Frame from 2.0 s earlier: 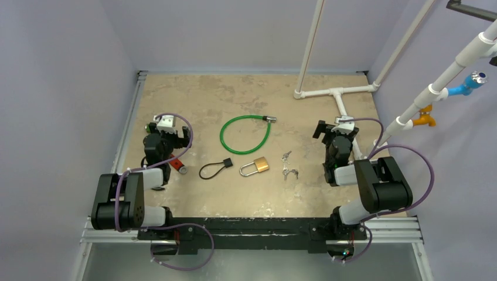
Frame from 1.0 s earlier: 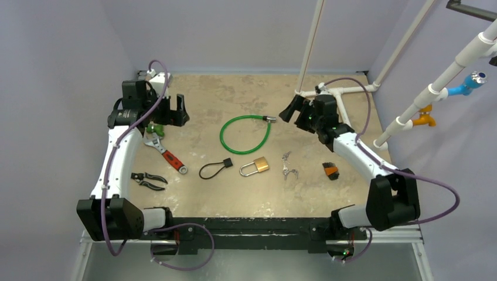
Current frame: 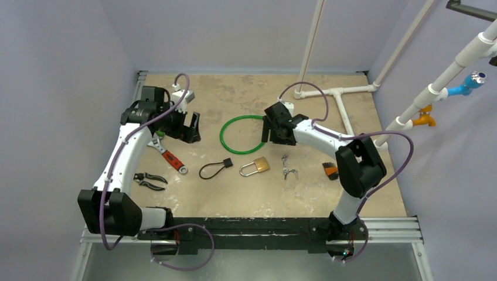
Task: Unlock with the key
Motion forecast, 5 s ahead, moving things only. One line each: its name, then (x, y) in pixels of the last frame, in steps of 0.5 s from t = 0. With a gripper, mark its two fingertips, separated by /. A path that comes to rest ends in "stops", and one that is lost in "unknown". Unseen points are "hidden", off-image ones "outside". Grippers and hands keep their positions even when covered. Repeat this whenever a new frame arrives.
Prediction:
small silver keys on a ring: (287, 157) (287, 157) (286, 157) (283, 156) (276, 152) (267, 147) (245, 144) (235, 155) (229, 161) (225, 164) (218, 168)
robot's left gripper: (180, 131)/(200, 139) (182, 131)/(201, 140) (181, 132)/(200, 142) (180, 133)/(200, 143) (181, 134)/(200, 144) (196, 134)/(212, 145) (223, 138)/(229, 153) (226, 144)/(226, 157) (226, 150)/(225, 160) (224, 157)/(224, 158) (215, 162)/(215, 164)
robot's right gripper: (268, 140)/(286, 142) (278, 150)/(292, 153) (279, 153)/(288, 155) (282, 153)/(285, 153) (283, 150)/(284, 150) (268, 143)/(269, 143) (245, 143)/(246, 142) (237, 151)/(238, 151) (230, 157)/(231, 156) (228, 158)/(229, 157) (227, 155)/(232, 149)

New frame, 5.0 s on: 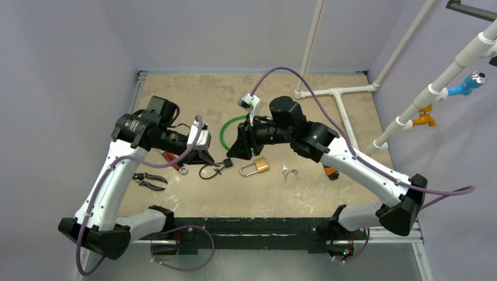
small silver keys on a ring: (217, 168) (213, 170) (223, 167) (226, 162) (226, 161) (222, 163) (242, 146) (267, 144) (272, 145) (273, 143) (273, 140)
robot's left gripper: (214, 163)/(214, 164) (208, 171)/(208, 171) (219, 167)/(219, 168) (224, 161)/(224, 161) (224, 160)/(224, 160) (223, 150)/(219, 154) (208, 112)/(212, 141) (228, 108)/(234, 129) (243, 102)/(251, 118) (253, 117)/(259, 133) (256, 130)/(264, 142)
robot's right gripper: (227, 153)/(232, 147) (229, 142)/(231, 134) (226, 154)/(226, 149) (229, 162)/(229, 160) (227, 158)/(227, 158) (228, 158)/(228, 157) (241, 143)/(242, 143) (269, 139)/(269, 139) (274, 141)/(274, 141) (274, 140)/(275, 140) (275, 137)/(276, 136)

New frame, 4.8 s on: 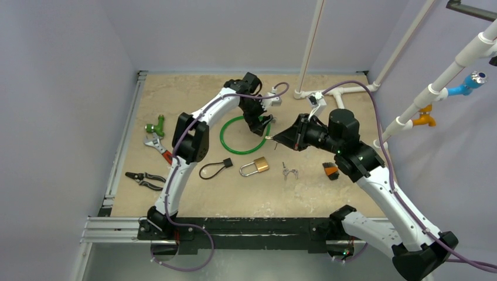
small silver keys on a ring: (273, 141) (275, 139) (278, 136) (281, 137) (285, 139) (284, 138) (285, 136) (285, 134) (288, 132) (293, 128) (294, 123)
green cable lock: (246, 134) (246, 131) (247, 128) (236, 138) (218, 159) (220, 169) (221, 168) (222, 167) (222, 167) (220, 163) (216, 155)
robot's left gripper: (256, 121)/(262, 136) (259, 139)/(265, 150) (259, 142)/(260, 143) (244, 128)/(244, 129) (229, 171)/(230, 172) (233, 173)/(241, 182) (236, 138)/(241, 147) (237, 143)/(238, 152) (239, 144)/(238, 152) (240, 149)/(239, 151) (232, 127)/(232, 129)
robot's right gripper: (275, 137)/(275, 137) (277, 137)/(278, 137) (280, 136)/(281, 135) (285, 133)/(285, 133) (288, 135)/(289, 135) (285, 134)/(286, 134) (285, 134)/(286, 134) (285, 132)/(285, 132) (292, 125)/(293, 124) (296, 123)/(297, 123) (299, 118)/(299, 118)

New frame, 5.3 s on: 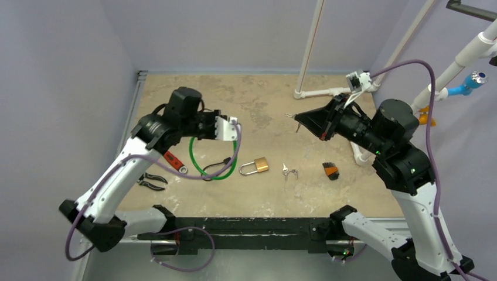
small silver keys on a ring: (294, 120) (276, 125) (259, 132) (245, 131) (239, 132) (235, 130) stops
robot's left gripper: (223, 123)/(223, 126) (212, 139)/(212, 142) (208, 131)/(209, 133) (207, 128)/(208, 130) stops
robot's right gripper: (296, 114)/(297, 114) (261, 129)/(262, 128) (257, 130)/(258, 129) (246, 125)/(247, 125) (239, 127)/(240, 126) stops

